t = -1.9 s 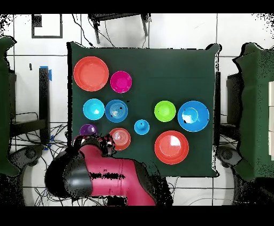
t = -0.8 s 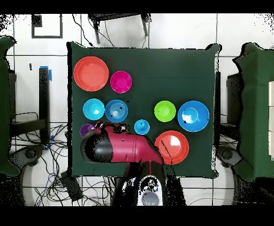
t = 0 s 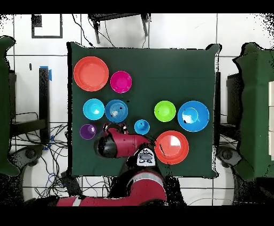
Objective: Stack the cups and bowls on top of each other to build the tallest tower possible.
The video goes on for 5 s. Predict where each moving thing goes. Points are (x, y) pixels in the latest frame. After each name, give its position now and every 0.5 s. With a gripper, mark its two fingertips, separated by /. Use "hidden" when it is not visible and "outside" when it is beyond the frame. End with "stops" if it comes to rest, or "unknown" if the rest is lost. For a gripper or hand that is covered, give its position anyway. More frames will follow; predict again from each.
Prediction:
translucent blue bowl: (116, 111) (116, 111) (116, 111) (116, 111) (116, 111) (116, 111) (117, 106) (117, 101) (117, 100) stops
magenta bowl: (121, 82) (121, 82) (121, 82) (121, 82) (121, 82) (121, 82) (121, 82) (121, 79) (122, 78) (122, 76) (122, 75)
gripper: (115, 122)/(123, 122) (114, 118)/(123, 119) (114, 115)/(123, 115) (114, 115)/(123, 116) (115, 119)/(123, 119) (116, 122)/(124, 123) (116, 122)/(124, 122) (116, 112)/(124, 112) (117, 112)/(125, 112) (117, 109)/(125, 110) (117, 105)/(125, 106)

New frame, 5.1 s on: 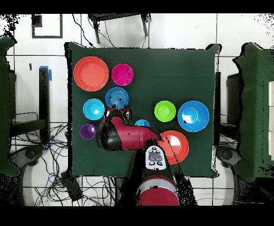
gripper: (116, 104)/(125, 105) (115, 104)/(124, 105) (116, 107)/(124, 107) (116, 107)/(124, 108) (116, 103)/(125, 104) (118, 94)/(127, 95) (123, 87)/(131, 88) (122, 89)/(130, 90) (120, 94)/(128, 94) stops

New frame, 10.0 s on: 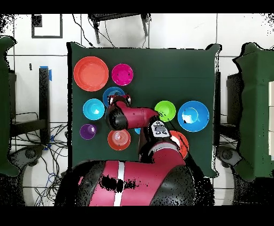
translucent blue bowl: (114, 98) (111, 95) (109, 93) (109, 92) (109, 92) (108, 93) (108, 96) (109, 97) (109, 98) (109, 100) (108, 101)
gripper: (117, 93)/(125, 93) (121, 92)/(121, 92) (120, 92)/(120, 92) (120, 91)/(120, 91) (120, 90)/(120, 90) (119, 91)/(119, 91) (120, 96)/(120, 96) (120, 95)/(120, 95) (120, 96)/(120, 96) (120, 98)/(120, 98) (120, 99)/(120, 99)

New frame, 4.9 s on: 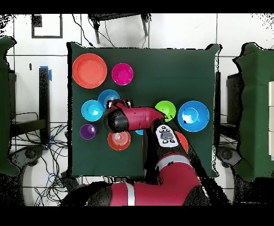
translucent blue bowl: (109, 101) (107, 100) (106, 97) (104, 95) (104, 93) (105, 89) (106, 84) (106, 83) (107, 83) (107, 84) (108, 85)
gripper: (120, 99)/(120, 99) (119, 98)/(119, 98) (118, 96)/(118, 96) (117, 93)/(117, 93) (117, 91)/(117, 91) (118, 87)/(118, 87) (119, 82)/(119, 82) (119, 82)/(119, 82) (120, 80)/(120, 80) (119, 83)/(119, 83) (119, 84)/(119, 84)

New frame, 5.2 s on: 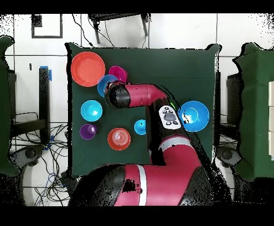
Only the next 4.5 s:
translucent blue bowl: (109, 86) (108, 84) (109, 79) (110, 74) (110, 73) (112, 74) (115, 74) stops
magenta bowl: (118, 75) (123, 74) (126, 72) stops
gripper: (120, 84)/(120, 84) (120, 83)/(120, 83) (122, 77)/(122, 77) (124, 71)/(124, 71) (124, 72)/(124, 72) (125, 74)/(125, 74) (129, 73)/(129, 73) stops

